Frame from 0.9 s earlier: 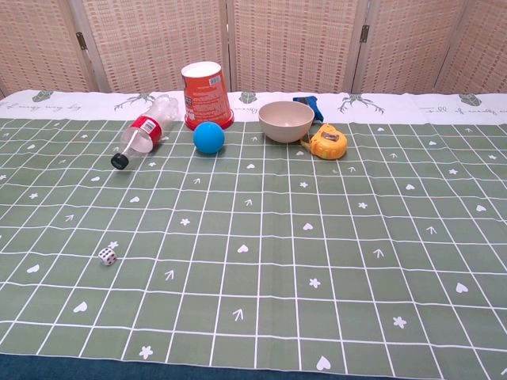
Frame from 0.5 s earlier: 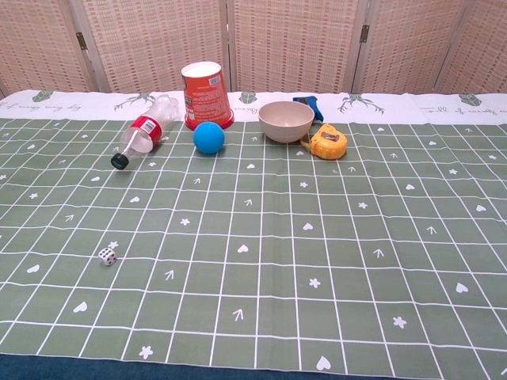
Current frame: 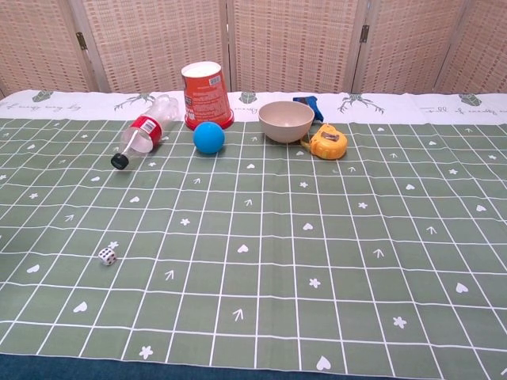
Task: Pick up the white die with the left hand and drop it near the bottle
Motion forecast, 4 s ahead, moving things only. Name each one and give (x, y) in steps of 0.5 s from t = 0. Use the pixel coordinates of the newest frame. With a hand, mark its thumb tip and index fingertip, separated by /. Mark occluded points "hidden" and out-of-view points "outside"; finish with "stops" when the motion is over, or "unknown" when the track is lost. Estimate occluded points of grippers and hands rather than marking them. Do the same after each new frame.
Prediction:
white die: (108, 256) (108, 256) (108, 256) (108, 256) (108, 255) (109, 250) (133, 161) (147, 171) (141, 173)
left robot hand: outside (59, 206)/(90, 179) (99, 252)/(123, 232) (104, 258)/(120, 243) (101, 260)/(114, 246) (107, 256)/(114, 243) (127, 166)/(136, 146) (102, 108)/(103, 73) outside

